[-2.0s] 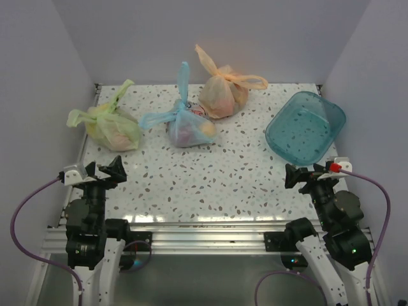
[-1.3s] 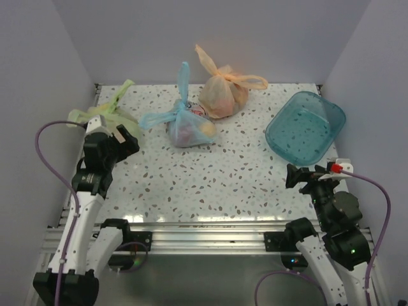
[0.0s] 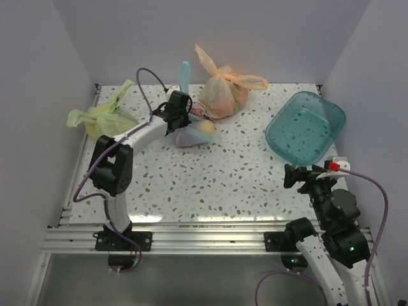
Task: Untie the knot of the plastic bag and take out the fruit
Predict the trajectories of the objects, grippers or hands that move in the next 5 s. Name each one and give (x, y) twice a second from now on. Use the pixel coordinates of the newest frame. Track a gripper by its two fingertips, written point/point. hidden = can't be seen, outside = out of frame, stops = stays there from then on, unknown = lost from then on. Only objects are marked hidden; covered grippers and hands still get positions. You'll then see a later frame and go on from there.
light blue printed plastic bag: (191, 124) (201, 146) (217, 175) (216, 182) (212, 187) (206, 184) (205, 184) (205, 182) (206, 174) (204, 175) (202, 178)
flattened orange tangerine: hidden hidden hidden hidden hidden hidden hidden hidden (212, 181) (206, 184) (201, 187)
yellow pear: hidden hidden (218, 142) hidden hidden hidden hidden hidden (235, 173) (232, 183) (229, 185)
robot's left gripper: (184, 121)/(184, 121) (201, 145)/(201, 145) (209, 183)/(209, 183) (204, 191)/(204, 191) (195, 183)/(195, 183) (187, 178)/(187, 178) (189, 177)/(189, 177) (191, 177)/(191, 177) (178, 165)/(178, 165) (167, 150)/(186, 153) (181, 162)/(199, 164)
robot's right gripper: (286, 164)/(312, 164) (270, 159)/(295, 156) (240, 131)/(261, 125) (204, 154)/(221, 145) (208, 170)/(222, 165) (214, 166)/(226, 161) (210, 171)/(225, 158) (209, 173)/(214, 167) (237, 152)/(237, 152) (240, 167)/(240, 167) (236, 169)/(236, 169)

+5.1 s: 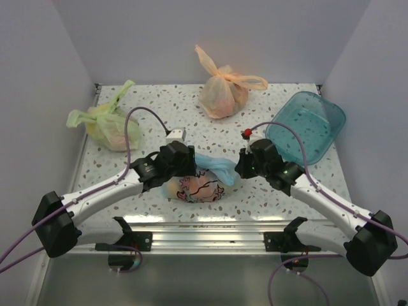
light blue printed plastic bag: (202, 178) (203, 175) (205, 171) (203, 174) (202, 171) (202, 162) (204, 151) (199, 161) (199, 163) (199, 165) (200, 161)
flattened orange tangerine: (200, 188) (196, 184) (191, 179) (189, 181) (188, 179) (185, 172) (183, 161) hidden hidden hidden hidden
yellow pear: (229, 185) (228, 184) (225, 186) (222, 193) (221, 191) (218, 185) (215, 174) (216, 185) stops
robot's left gripper: (179, 165)/(196, 166) (172, 159)/(172, 159) (173, 150)/(173, 150) (175, 151)/(175, 151) (174, 152)/(174, 152) (165, 145)/(165, 145) (161, 145)/(161, 145) (145, 150)/(166, 145) (176, 147)/(199, 150) (178, 150)/(198, 154) (142, 144)/(159, 143)
robot's right gripper: (236, 168)/(236, 168) (245, 168)/(245, 168) (235, 162)/(246, 155) (204, 176)/(213, 161) (211, 167)/(212, 165) (238, 131)/(238, 131) (234, 125)/(234, 125) (234, 159)/(234, 159) (234, 160)/(234, 160) (235, 162)/(235, 162) (241, 156)/(241, 156)

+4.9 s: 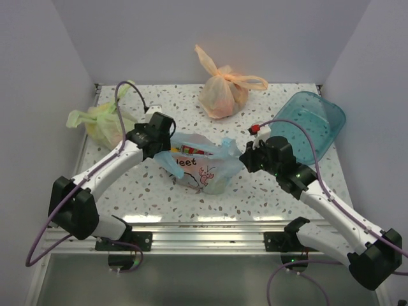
light blue printed plastic bag: (201, 162) (192, 153) (187, 145) (185, 149) (185, 151) (187, 153) (189, 157) (187, 157) (186, 160) (191, 157) (189, 160)
flattened orange tangerine: hidden (184, 172) hidden hidden hidden hidden hidden hidden hidden (207, 164) (200, 173)
yellow pear: (216, 184) (219, 175) (212, 152) hidden hidden hidden hidden hidden hidden (210, 145) (214, 152)
robot's left gripper: (145, 144)/(162, 144) (146, 133)/(146, 133) (156, 146)/(156, 146) (164, 155)/(164, 155) (166, 159)/(166, 159) (163, 157)/(163, 157) (148, 155)/(148, 155) (148, 153)/(149, 153) (149, 156)/(150, 156) (151, 161)/(151, 161) (149, 152)/(151, 152)
robot's right gripper: (241, 157)/(241, 157) (233, 129)/(233, 129) (226, 118)/(246, 114) (198, 135)/(220, 134) (189, 141)/(208, 146) (210, 158)/(211, 158) (226, 166)/(226, 166) (215, 142)/(236, 137) (191, 161)/(203, 142) (219, 138)/(224, 134) (216, 145)/(216, 145)

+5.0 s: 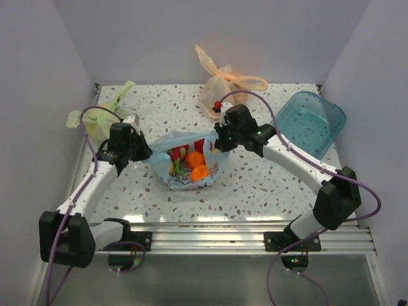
light blue printed plastic bag: (189, 160) (189, 159) (189, 160) (191, 160) (195, 157) (196, 156) (197, 157) (197, 162) (201, 164) (199, 165) (195, 168)
yellow pear: (214, 152) (214, 154) (214, 154) (214, 154) (214, 156) (215, 158) (215, 159) (215, 162) (218, 166) stops
robot's left gripper: (149, 152)/(151, 151) (137, 136)/(160, 133) (157, 152)/(181, 150) (143, 166)/(163, 162) (150, 159)/(150, 159) (158, 155)/(158, 155) (158, 156)/(158, 156) (156, 157)/(156, 157) (160, 160)/(160, 160) (160, 163)/(160, 163) (160, 168)/(160, 168)
robot's right gripper: (216, 145)/(216, 145) (215, 148)/(215, 148) (215, 147)/(215, 147) (217, 150)/(217, 150) (237, 148)/(237, 148) (231, 132)/(252, 129) (214, 130)/(236, 121) (228, 179)/(244, 175) (224, 172)/(241, 166) (200, 177)/(208, 170) (188, 215)/(192, 204)

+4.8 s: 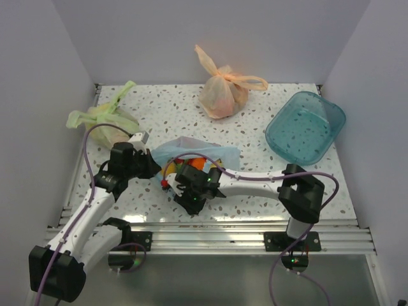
light blue printed plastic bag: (196, 166) (194, 171) (195, 172) (198, 169) (200, 168) (200, 168) (201, 168) stops
flattened orange tangerine: hidden (197, 189) (199, 187) (202, 185) (203, 184) (198, 184) (189, 169) (236, 112) (289, 125) (286, 142) hidden
robot's right gripper: (190, 212)/(191, 209) (186, 193)/(196, 179) (188, 188)/(205, 176) (191, 186)/(210, 179) (198, 179)/(215, 175) (196, 182)/(206, 179) (188, 167)/(197, 162) (230, 111)/(243, 110) (292, 121)/(302, 127) (282, 128)/(300, 140) (236, 117)/(258, 115)

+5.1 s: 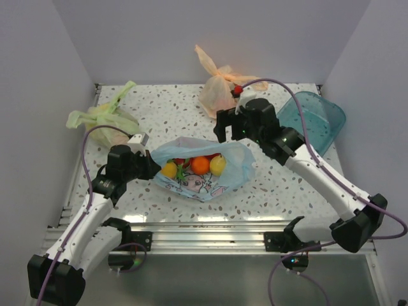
light blue printed plastic bag: (204, 168) (203, 168) (202, 168) (200, 168) (199, 168) (197, 169) (195, 170) (193, 171) (195, 170) stops
round orange: (200, 165) (200, 165) (199, 166) (198, 167) (197, 168) (196, 168) (195, 171) (195, 173) hidden (196, 166) (196, 166)
yellow pear: (217, 166) hidden (217, 168) (217, 170) (216, 174) (213, 176) (209, 173) (205, 169) (205, 175) (213, 177) (213, 177)
robot's right gripper: (216, 129)/(237, 121) (194, 179)/(211, 166) (207, 160)/(225, 153) (205, 166)/(222, 159) (204, 175)/(220, 164) (206, 182)/(217, 170) (193, 171)/(205, 158) (190, 173)/(202, 162) (195, 180)/(212, 168) (206, 181)/(223, 170) (202, 180)/(217, 169)

